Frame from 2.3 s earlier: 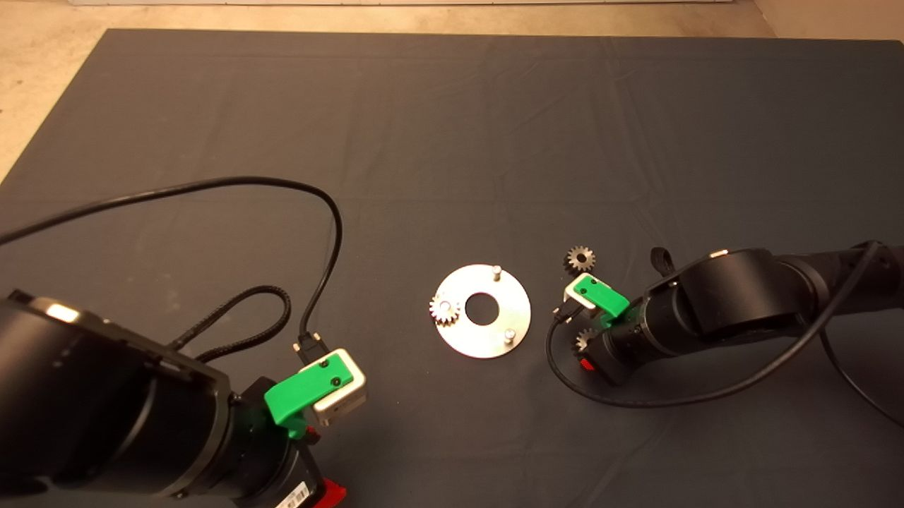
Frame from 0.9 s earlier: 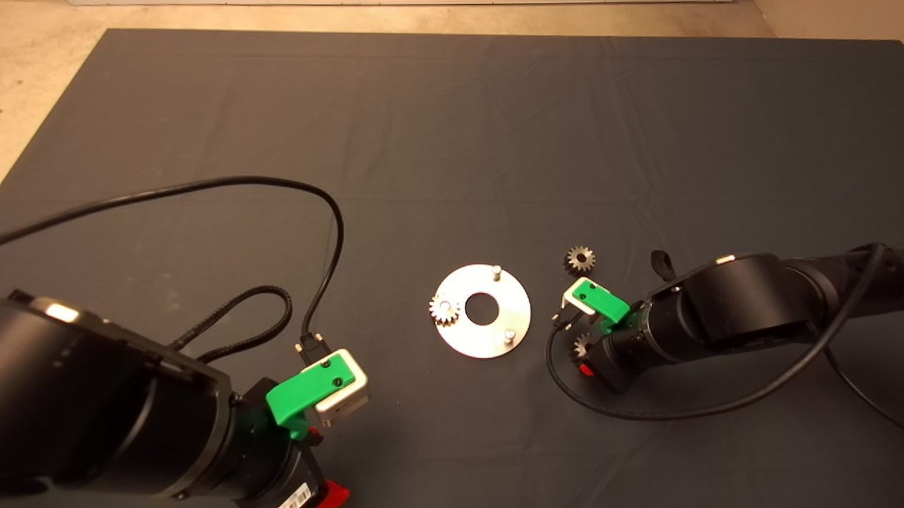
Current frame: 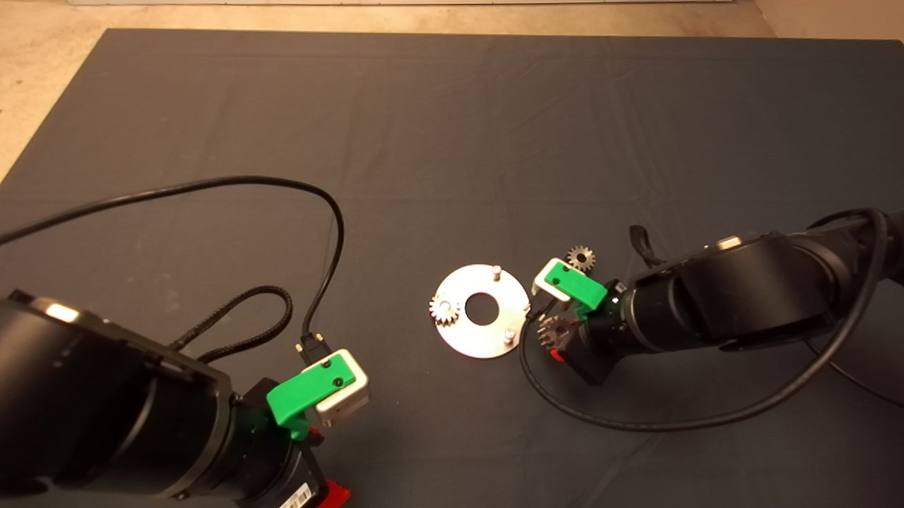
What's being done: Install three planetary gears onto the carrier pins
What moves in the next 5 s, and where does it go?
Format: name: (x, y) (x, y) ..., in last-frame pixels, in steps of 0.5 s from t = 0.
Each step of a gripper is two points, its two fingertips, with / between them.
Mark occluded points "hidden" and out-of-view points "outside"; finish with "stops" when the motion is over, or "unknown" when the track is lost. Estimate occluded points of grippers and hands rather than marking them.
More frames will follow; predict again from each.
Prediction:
small metal gear: (554, 333) (524, 332) (517, 332) (515, 328) (513, 324) stops
robot's right gripper: (559, 347)/(571, 330) (528, 347)/(540, 330) (519, 343)/(532, 326) (517, 338)/(530, 322) (513, 336)/(526, 320) (512, 336)/(525, 321) (510, 342)/(523, 326) stops

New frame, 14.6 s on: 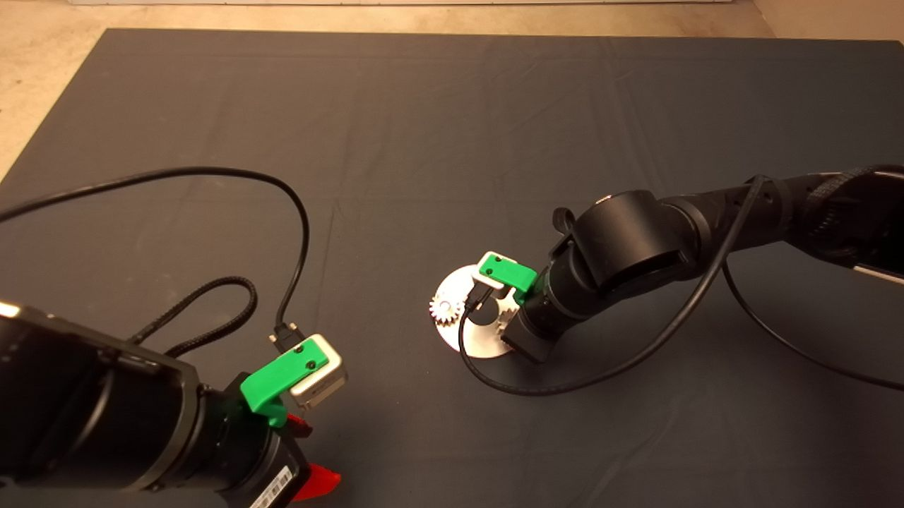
robot's right gripper: (512, 341)/(523, 324) (508, 344)/(518, 327) (508, 344)/(519, 327) (515, 346)/(526, 329) (515, 347)/(526, 330) (515, 350)/(525, 333) (514, 356)/(525, 339) (514, 355)/(525, 337) (513, 358)/(527, 334) (519, 358)/(539, 327) (567, 309)/(591, 280)

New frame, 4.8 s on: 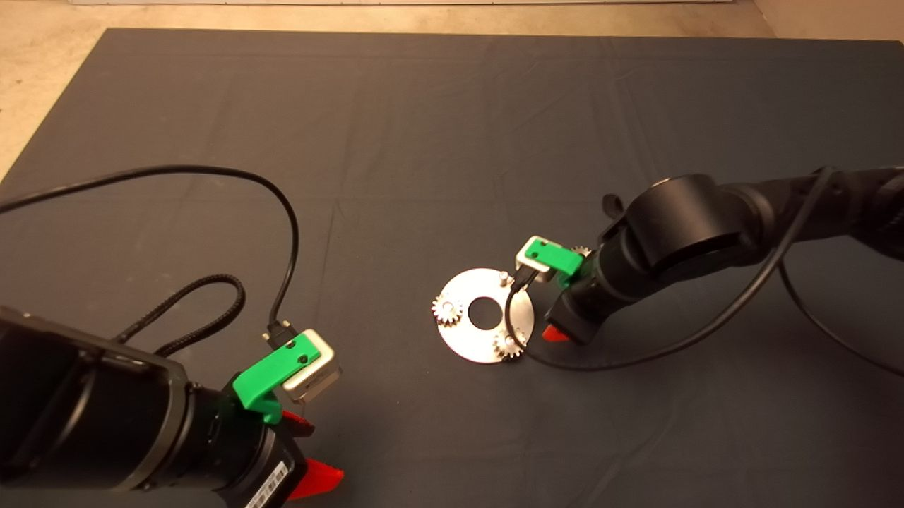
robot's right gripper: (549, 332)/(571, 301) (588, 297)/(615, 267) (598, 279)/(628, 253) (601, 282)/(632, 259) (582, 279)/(611, 256) (578, 276)/(607, 254) (572, 283)/(598, 264) (575, 278)/(598, 262) (575, 274)/(594, 262) stops

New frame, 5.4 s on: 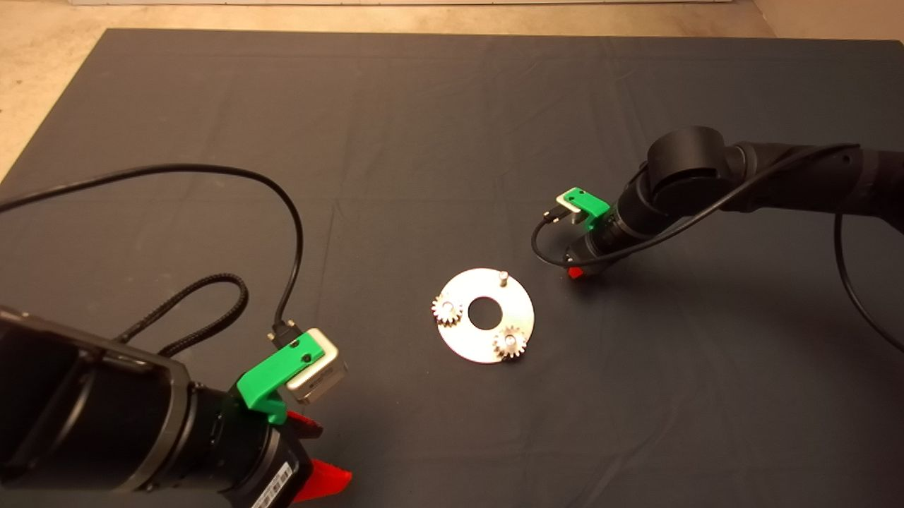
small metal gear: (579, 260) (578, 257) (573, 249) (535, 263) (515, 270) (520, 273) (513, 278) (504, 283) (506, 281) stops
robot's right gripper: (575, 270)/(589, 261) (573, 267)/(586, 258) (571, 257)/(584, 247) (539, 275)/(551, 263) (519, 279)/(530, 266) (528, 281)/(539, 268) (529, 278)/(540, 265) (510, 291)/(520, 278) (512, 290)/(521, 276) stops

